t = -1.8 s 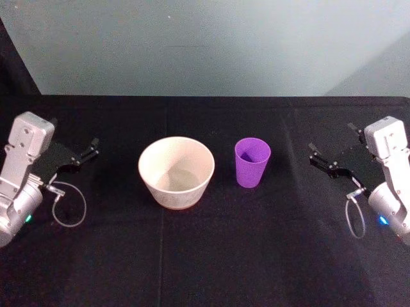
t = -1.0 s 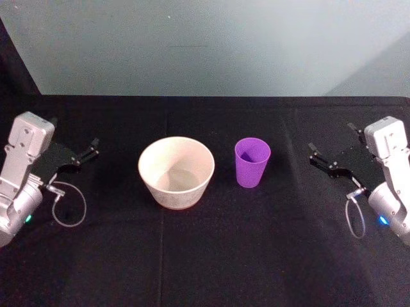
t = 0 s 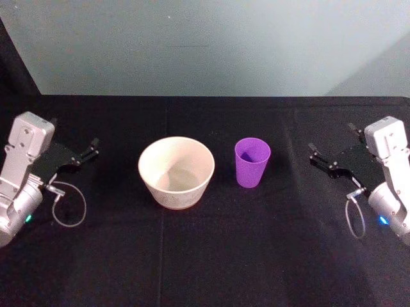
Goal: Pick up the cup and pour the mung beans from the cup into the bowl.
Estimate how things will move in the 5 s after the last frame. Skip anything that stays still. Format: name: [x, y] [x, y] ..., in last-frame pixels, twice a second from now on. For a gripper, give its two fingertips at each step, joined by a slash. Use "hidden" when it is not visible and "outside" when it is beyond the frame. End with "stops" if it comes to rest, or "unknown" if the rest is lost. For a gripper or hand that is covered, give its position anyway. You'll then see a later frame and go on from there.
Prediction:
purple cup: [252, 162] [252, 162] [252, 162] [252, 162] [252, 162] [252, 162] [252, 162] [252, 158] [256, 142] [259, 135] [260, 133]
robot's right gripper: [312, 149]/[349, 129] [312, 149]/[349, 129] [312, 149]/[349, 129] [306, 164]/[342, 144] [272, 186]/[305, 165] [246, 175]/[278, 157] [233, 167]/[263, 150] [229, 161]/[256, 147] [235, 142]/[259, 128] [241, 128]/[266, 115] [241, 129]/[266, 116]

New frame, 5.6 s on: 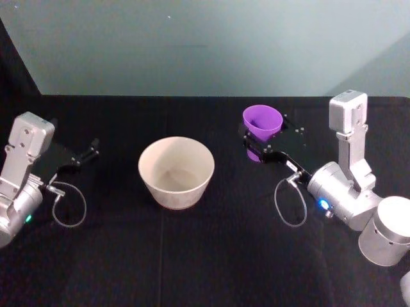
purple cup: [261, 132] [261, 132] [261, 132] [261, 132] [261, 132] [261, 132] [261, 132] [260, 132] [243, 129] [226, 126] [212, 129]
robot's right gripper: [241, 129]/[266, 116] [241, 129]/[266, 116] [241, 129]/[266, 116] [241, 129]/[266, 116] [241, 129]/[266, 116] [241, 129]/[266, 116] [241, 129]/[266, 116] [241, 129]/[265, 116] [229, 128]/[253, 106] [208, 134]/[224, 105] [194, 142]/[204, 112]

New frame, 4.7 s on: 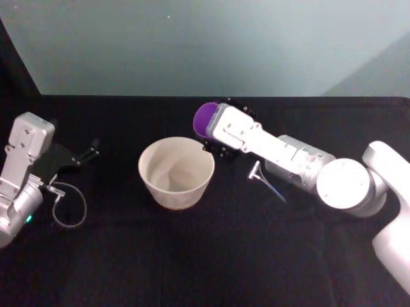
purple cup: [220, 125] [207, 131] [203, 134] [201, 136] [200, 136] [198, 136] [198, 136] [198, 136] [197, 136] [196, 137] [194, 137]
mung beans: hidden hidden hidden hidden [187, 150] [186, 150] [183, 154] [181, 162] [178, 171] [178, 175] [177, 177]
robot's right gripper: [202, 136]/[216, 107] [192, 146]/[198, 115] [189, 150]/[189, 120] [190, 149]/[188, 120] [190, 149]/[185, 121] [190, 150]/[183, 122] [190, 150]/[182, 123] [191, 150]/[182, 124] [191, 151]/[182, 124] [190, 151]/[180, 124] [188, 149]/[175, 125]

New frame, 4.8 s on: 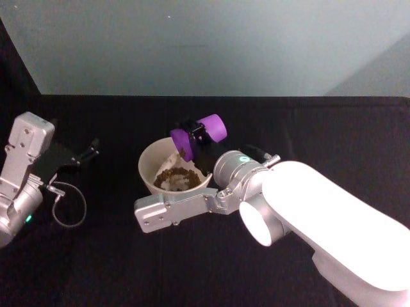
purple cup: [196, 137] [191, 138] [189, 137] [189, 136] [217, 107] [242, 104] [254, 116] [249, 139] [244, 145] [242, 149] [243, 150]
robot's right gripper: [190, 151]/[180, 125] [188, 150]/[171, 128] [190, 149]/[167, 133] [190, 147]/[167, 131] [205, 120]/[203, 90] [226, 103]/[245, 75] [239, 118]/[263, 105] [229, 136]/[250, 125] [225, 143]/[245, 130] [221, 142]/[249, 126] [246, 111]/[280, 97]

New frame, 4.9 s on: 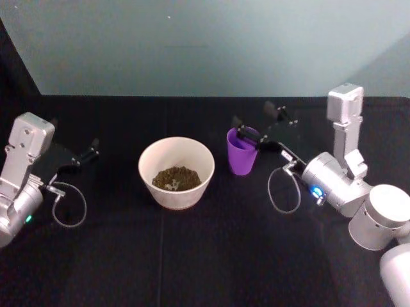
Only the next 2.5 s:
robot's right gripper: [233, 123]/[265, 107] [288, 106]/[327, 96] [297, 124]/[334, 115] stops

